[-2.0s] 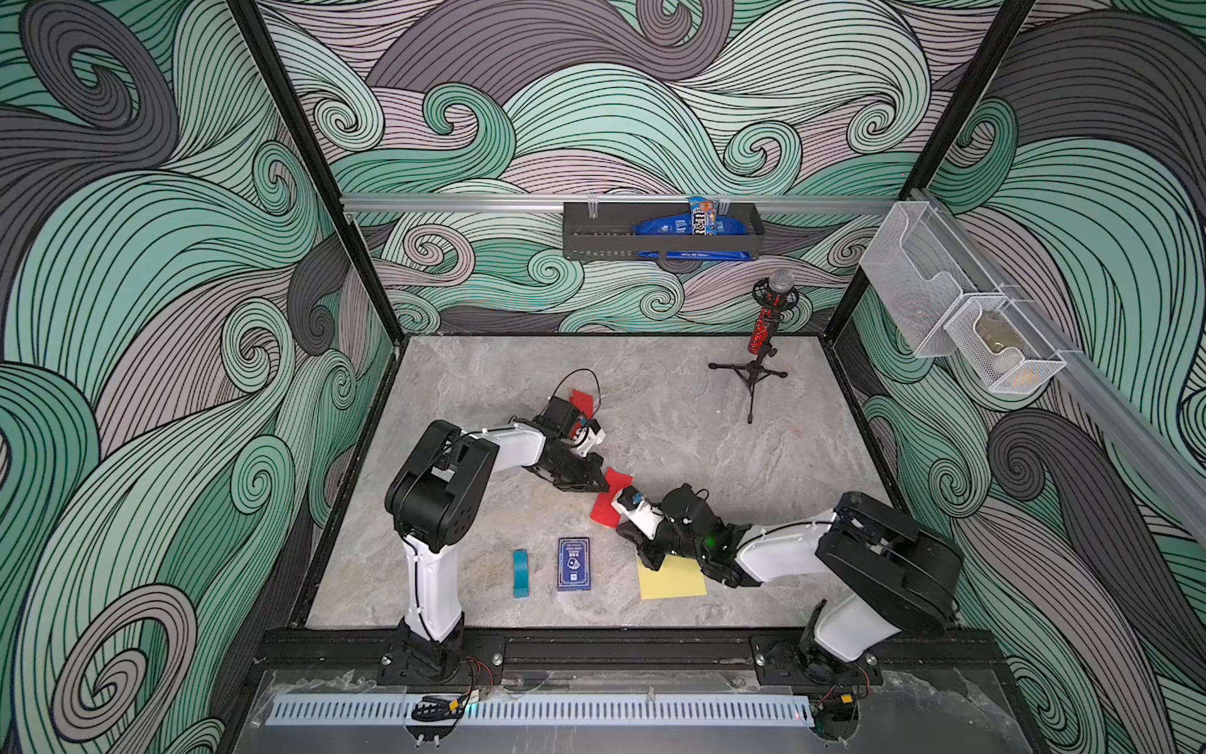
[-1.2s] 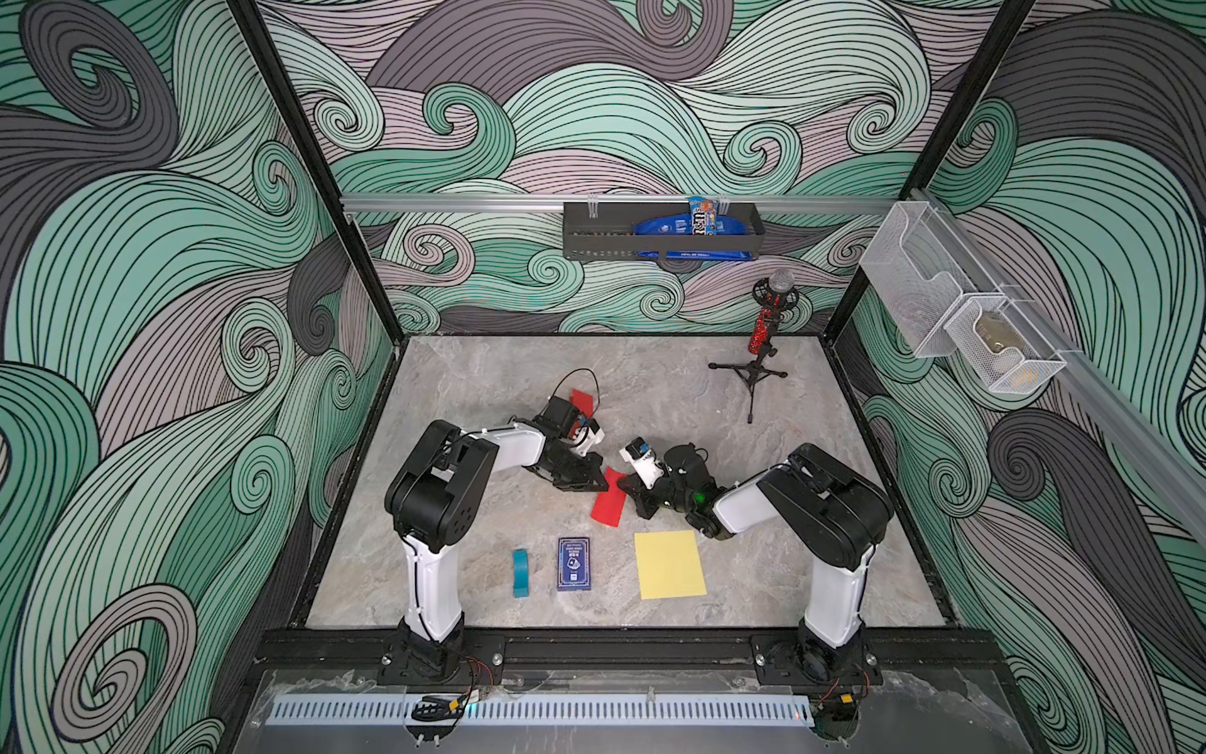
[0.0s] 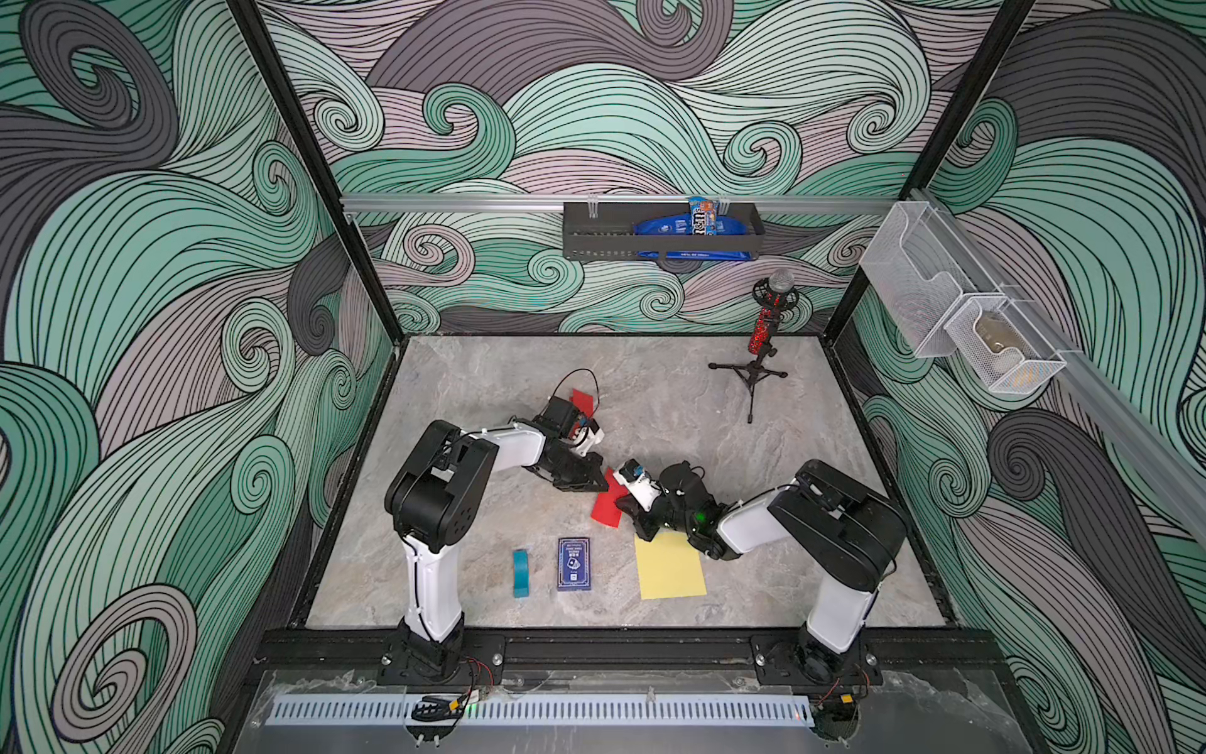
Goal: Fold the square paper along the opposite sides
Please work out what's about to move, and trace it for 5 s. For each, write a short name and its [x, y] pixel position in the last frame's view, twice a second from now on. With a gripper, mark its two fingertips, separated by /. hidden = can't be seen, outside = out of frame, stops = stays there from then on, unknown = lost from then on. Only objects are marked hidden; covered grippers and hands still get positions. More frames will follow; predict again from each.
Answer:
folded red paper: [610, 498] [609, 480] [607, 462] [605, 443] [606, 442] [608, 437] [612, 427] [616, 417] stops
robot's left gripper: [604, 488]/[606, 488] [604, 488]/[605, 488] [598, 476]/[599, 475] [600, 435]/[601, 434] [600, 434]/[600, 433] [596, 437]/[602, 426] [571, 433]/[585, 419] [569, 439]/[584, 425] [569, 438]/[583, 425] [575, 456]/[596, 447] [573, 469]/[597, 461]
robot's right gripper: [617, 505]/[617, 504] [617, 522]/[617, 521] [622, 511]/[633, 500] [617, 463]/[623, 471] [618, 460]/[619, 465] [620, 457]/[620, 457] [625, 432]/[625, 432] [626, 429]/[627, 430] [630, 424]/[638, 431] [653, 525]/[670, 521] [659, 548]/[680, 543]

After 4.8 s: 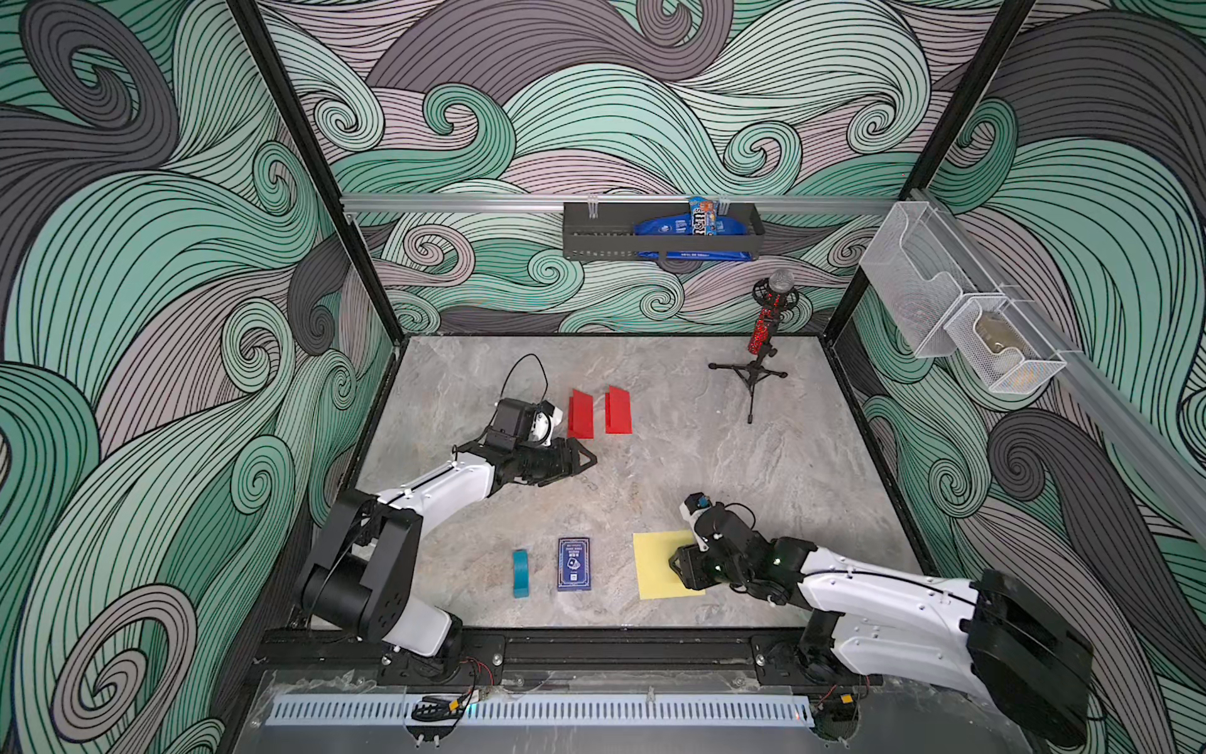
yellow paper sheet: [667, 564] [654, 521] [649, 502] [648, 500] [642, 495] [637, 489] [634, 485] [626, 487] [620, 468] [622, 450] [625, 447]
robot's left gripper: [573, 469]/[596, 461] [572, 471]/[596, 463] [582, 481]/[608, 472] [608, 502]/[636, 494] [612, 497]/[642, 489] [610, 492]/[632, 488] [609, 490]/[636, 485] [609, 491]/[621, 490] [607, 458]/[614, 455] stops
robot's right gripper: [671, 564]/[691, 558] [649, 519]/[672, 514] [642, 480]/[665, 476] [666, 506]/[682, 509] [650, 506]/[663, 507] [639, 506]/[652, 507] [632, 508]/[645, 507] [632, 503]/[644, 502] [650, 462]/[660, 465] [644, 457]/[647, 463] [628, 448]/[629, 451]

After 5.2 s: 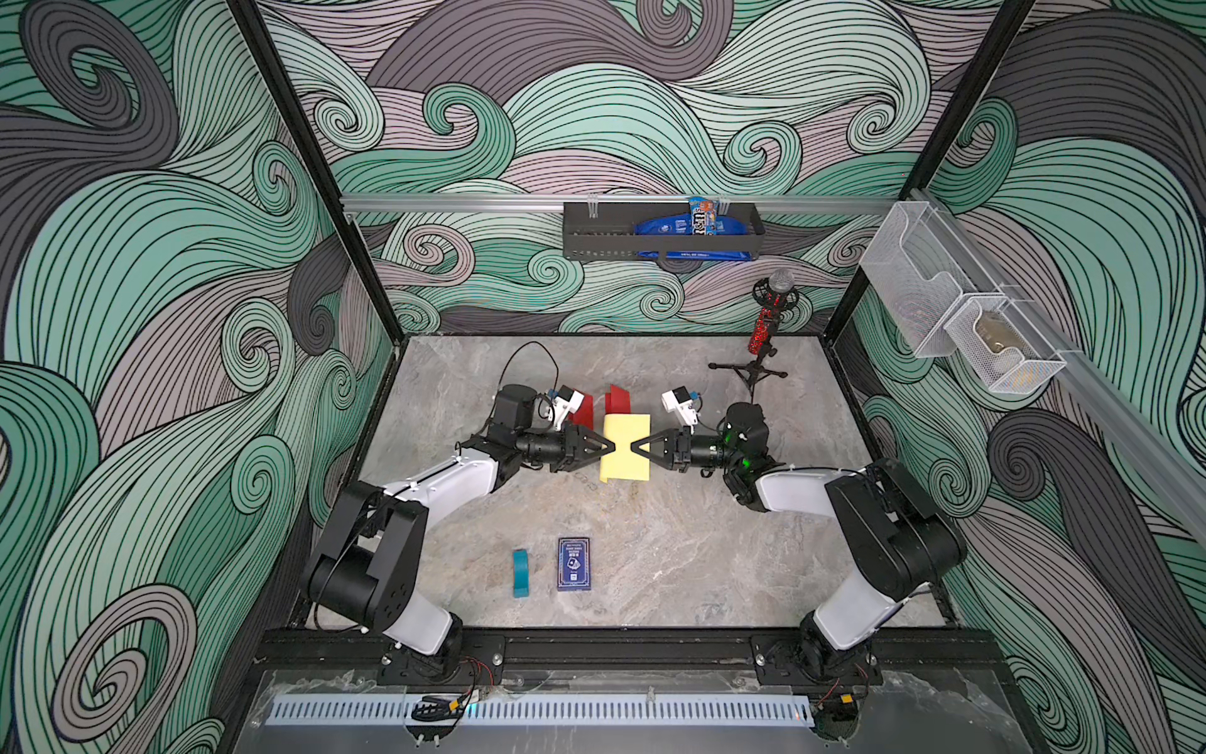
yellow paper sheet: [626, 447] [620, 437] [620, 446] [616, 449] [618, 436] [616, 435] [609, 437] [599, 441] stops
robot's left gripper: [606, 454]/[614, 448] [596, 444]/[608, 431] [601, 436]/[603, 433] [600, 438]/[601, 438] [600, 423]/[601, 422] [596, 424]/[597, 423] stops
robot's right gripper: [632, 447]/[632, 447] [636, 438]/[636, 438] [634, 447]/[634, 447] [637, 445]/[639, 447] [625, 449]/[628, 451] [633, 450]/[630, 452] [633, 444]/[629, 446] [617, 447]/[615, 449] [602, 458]/[602, 460] stops

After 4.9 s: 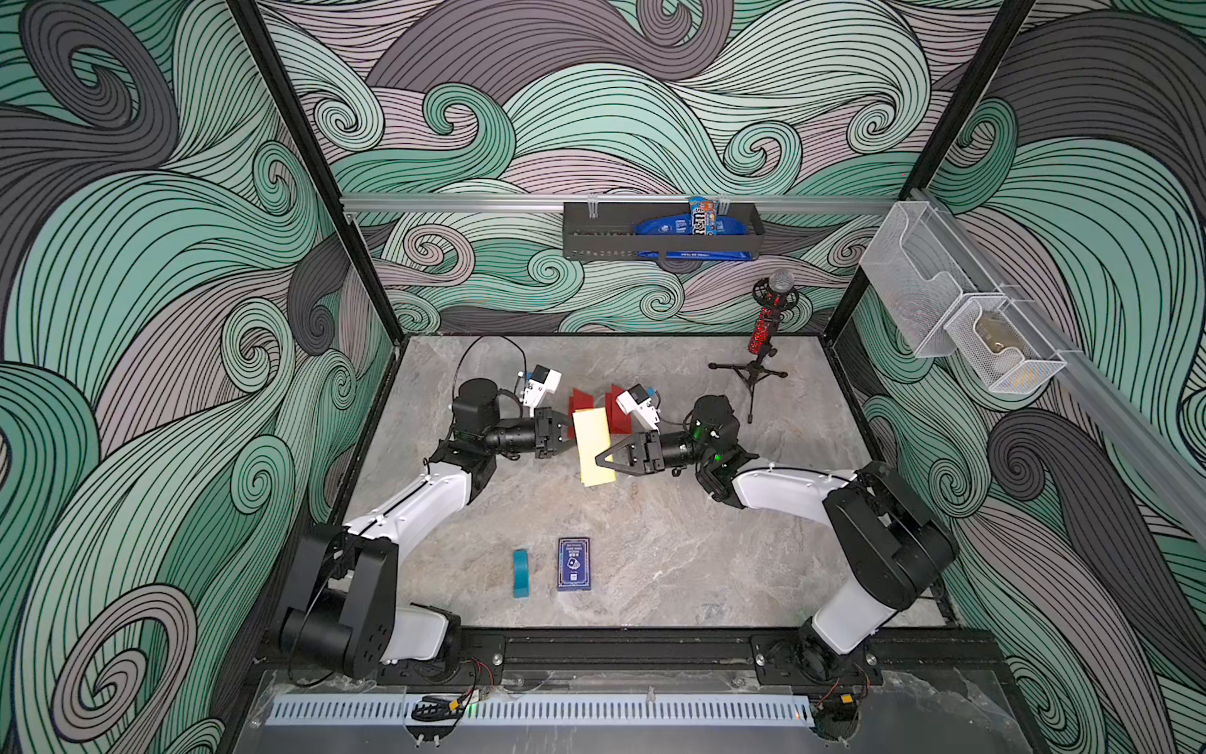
yellow paper sheet: [594, 447] [594, 447] [595, 445] [596, 445] [596, 445] [596, 445] [597, 444] [600, 452] [609, 470] [616, 489] [616, 511]
robot's left gripper: [594, 431]/[595, 431] [594, 431]/[595, 431] [594, 431]/[594, 430] [594, 431]/[594, 431] [594, 431]/[594, 431] [572, 417]/[579, 408] [578, 436]/[592, 432] [587, 436]/[591, 435] [592, 432]/[594, 432] [616, 484]/[617, 484] [612, 501]/[614, 501]
robot's right gripper: [596, 461]/[595, 462] [596, 460]/[595, 461] [596, 459]/[595, 461] [595, 458]/[595, 459] [595, 459]/[594, 460] [595, 460]/[594, 460] [596, 458]/[596, 458] [596, 459]/[596, 459] [621, 448]/[623, 443] [656, 472]/[665, 459] [624, 501]/[627, 497]

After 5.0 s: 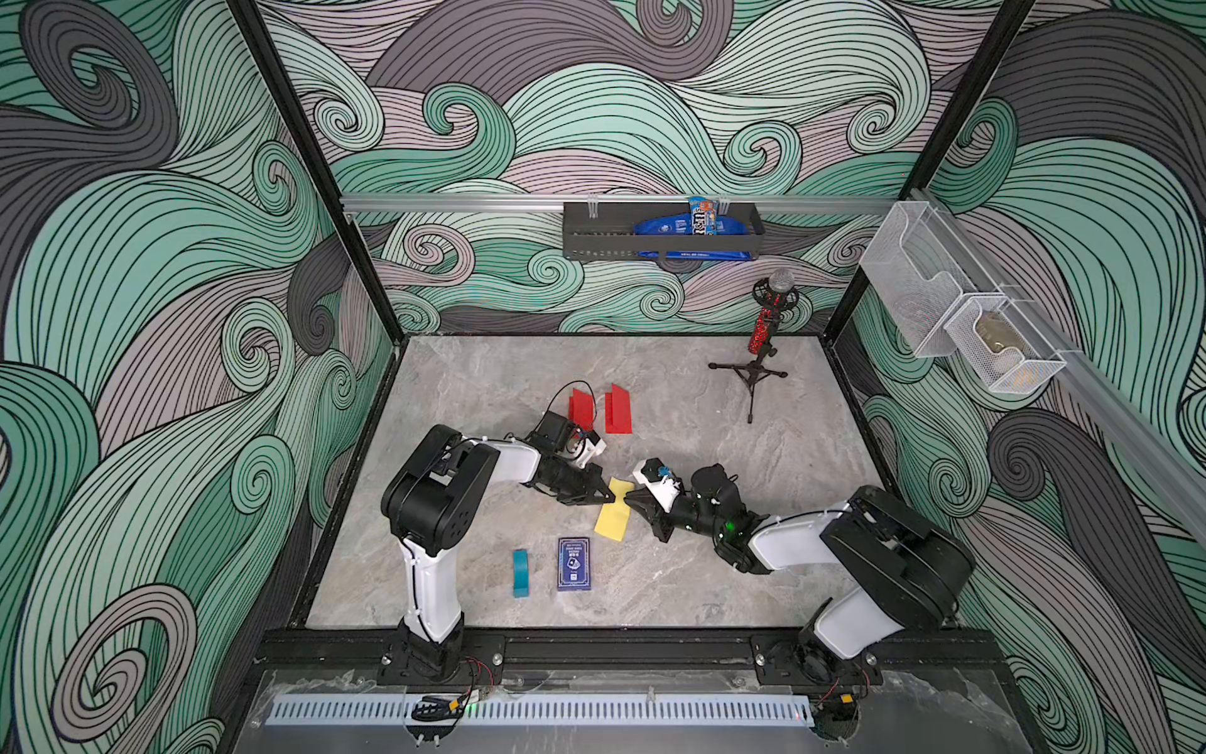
robot's right gripper: [624, 501]/[627, 497] [617, 522]/[617, 521] [617, 533]/[618, 532] [632, 537]/[633, 537] [621, 489]/[622, 488] [628, 481]/[629, 481] [639, 475]/[640, 474] [620, 506]/[620, 506] [622, 509]/[622, 509] [619, 517]/[620, 516] [621, 539]/[621, 538]

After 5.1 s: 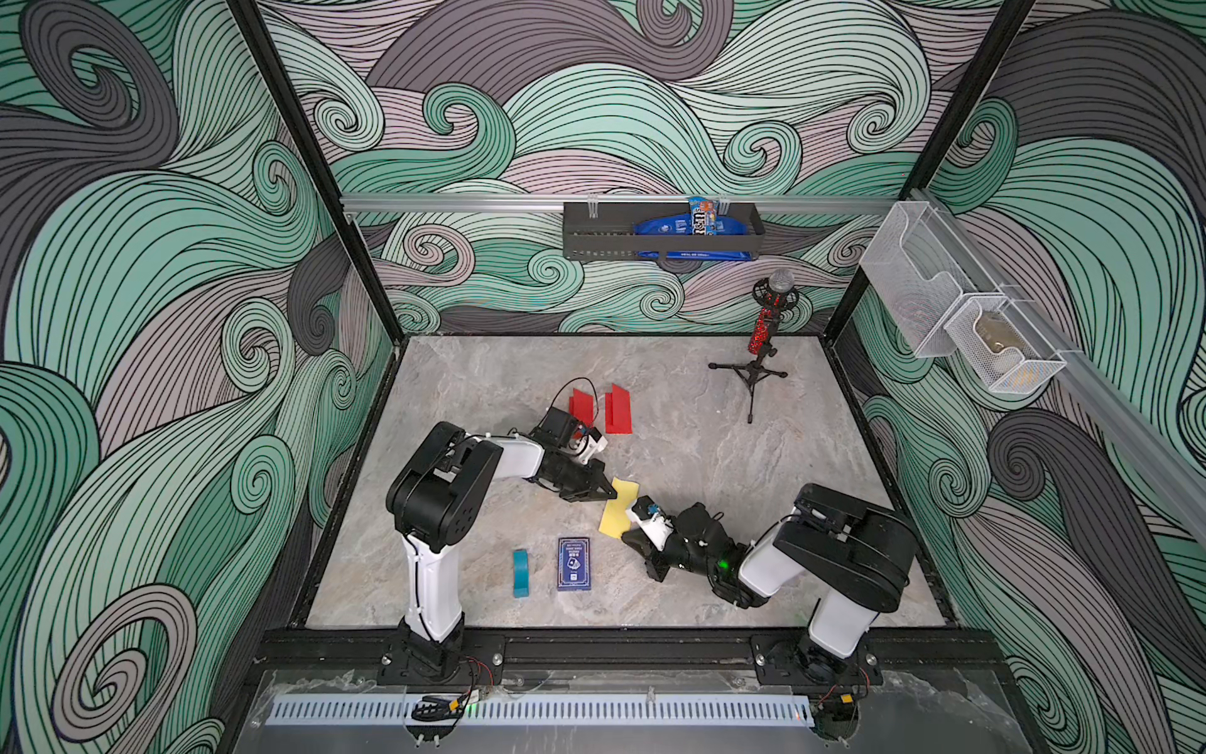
robot's right gripper: [624, 541]/[624, 540] [632, 505]/[633, 504] [625, 489]/[626, 489] [641, 486]/[642, 486] [617, 491]/[618, 490] [617, 512]/[617, 511] [622, 539]/[623, 538] [627, 523]/[627, 522] [612, 487]/[613, 486] [628, 479]/[628, 478] [631, 474]/[632, 474]

